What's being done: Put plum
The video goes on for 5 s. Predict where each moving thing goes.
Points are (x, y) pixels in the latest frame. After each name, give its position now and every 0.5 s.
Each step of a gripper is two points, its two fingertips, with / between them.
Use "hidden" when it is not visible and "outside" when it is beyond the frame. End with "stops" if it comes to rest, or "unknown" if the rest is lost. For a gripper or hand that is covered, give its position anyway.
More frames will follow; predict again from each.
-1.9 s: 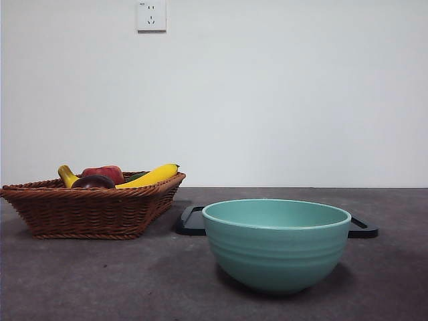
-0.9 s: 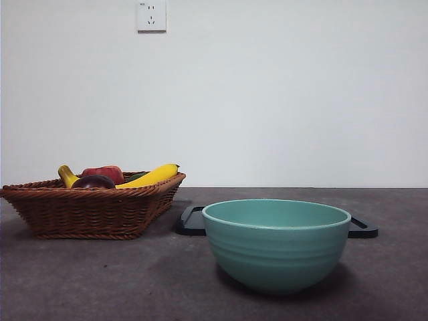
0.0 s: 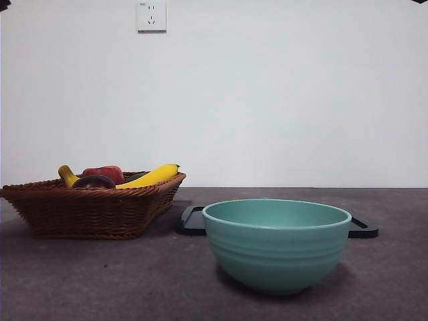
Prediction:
dark purple plum: (94, 197) (94, 197) (94, 197) (94, 197) (94, 197) (94, 197) (97, 183) (134, 116) (222, 95) (262, 203) (268, 232)
left gripper: (4, 9)/(9, 3) outside (0, 47)/(7, 43) (41, 94)/(85, 83) (60, 147)/(113, 140) (70, 192)/(121, 190) (78, 185)/(118, 186) (116, 120)/(155, 118) (199, 104)/(248, 93) (238, 200)/(290, 206) (248, 216)/(300, 223)
right gripper: (413, 0)/(420, 3) (405, 0)/(420, 17) (405, 0)/(421, 21) (404, 0)/(420, 21) stops

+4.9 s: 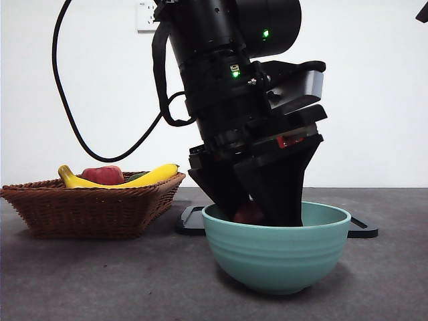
dark purple plum: (267, 231) (270, 232) (270, 233) (270, 233) (270, 233) (270, 233) (270, 233) (275, 235) (253, 166) (268, 161) (264, 194)
teal ribbed bowl: (276, 245) (276, 245) (276, 245) (276, 245) (276, 245) (276, 245) (276, 245) (281, 247) (251, 176) (267, 169) (263, 200)
left gripper: (243, 228)/(295, 237) (258, 188)/(314, 189) (180, 53)/(209, 37) (71, 26)/(96, 0) (60, 59)/(84, 0) stops
right gripper: (401, 0)/(417, 19) (401, 0)/(417, 19) (401, 0)/(417, 19) (401, 0)/(417, 19) (405, 0)/(421, 21) (335, 107)/(381, 143) (314, 213)/(353, 222) (319, 228)/(328, 226) (292, 165)/(298, 165) (298, 160)/(304, 160) (291, 188)/(301, 190)

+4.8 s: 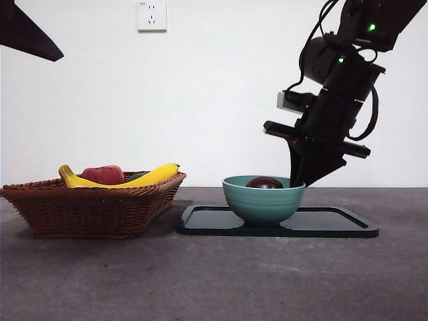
left gripper: (62, 58)/(84, 0) (62, 58)/(84, 0) (62, 58)/(84, 0) (62, 58)/(84, 0) (62, 58)/(84, 0) (73, 50)/(96, 0) (149, 31)/(174, 0) (210, 92)/(246, 71) (242, 162)/(287, 151) (245, 192)/(290, 190) (245, 194)/(281, 194)
right gripper: (294, 191)/(298, 192) (287, 180)/(306, 184) (332, 39)/(353, 47) (388, 7)/(411, 25) (403, 1)/(424, 21) (407, 0)/(427, 21) (407, 0)/(427, 21) outside outside outside outside

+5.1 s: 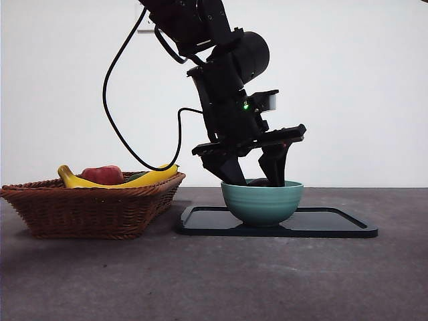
dark purple plum: (262, 195) (246, 92) hidden (97, 98) (99, 182) (98, 195) stops
left gripper: (245, 195)/(280, 195) (231, 92)/(263, 86) outside (78, 96)/(116, 92) (83, 179)/(118, 179) (83, 192)/(119, 192) (80, 165)/(125, 160) (84, 98)/(124, 64) (50, 55)/(79, 8) (43, 49)/(70, 0) (43, 49)/(70, 0)
right gripper: outside outside outside outside outside outside outside outside outside (390, 0)/(421, 35) (324, 78)/(358, 98)

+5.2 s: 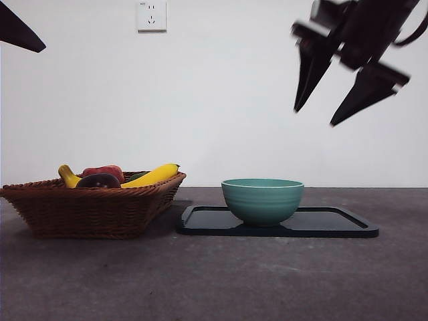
teal ribbed bowl: (262, 201) (262, 201) (262, 188) (271, 113) (283, 129) (290, 173) (283, 233) (282, 243) stops
right gripper: (296, 111)/(332, 125) (283, 179)/(312, 187) (291, 182)/(297, 183) (303, 107)/(309, 108) (317, 120)/(324, 120) (325, 158)/(333, 158) (315, 218)/(324, 217) (303, 225)/(334, 226) (316, 147)/(355, 164) (343, 29)/(376, 67) (355, 8)/(386, 53)

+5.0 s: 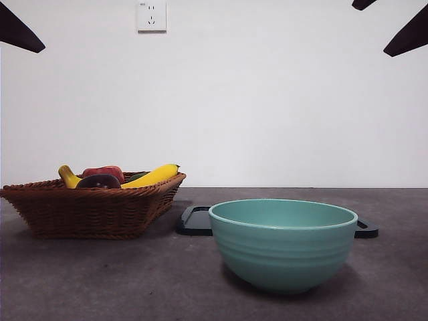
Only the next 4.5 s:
left gripper: (43, 49)/(70, 0) (52, 31)/(64, 10) (55, 24)/(60, 18) (55, 24)/(60, 18) (61, 16)/(66, 10) outside outside outside outside outside
right gripper: (354, 7)/(386, 54) (366, 23)/(376, 40) (368, 28)/(374, 35) stops

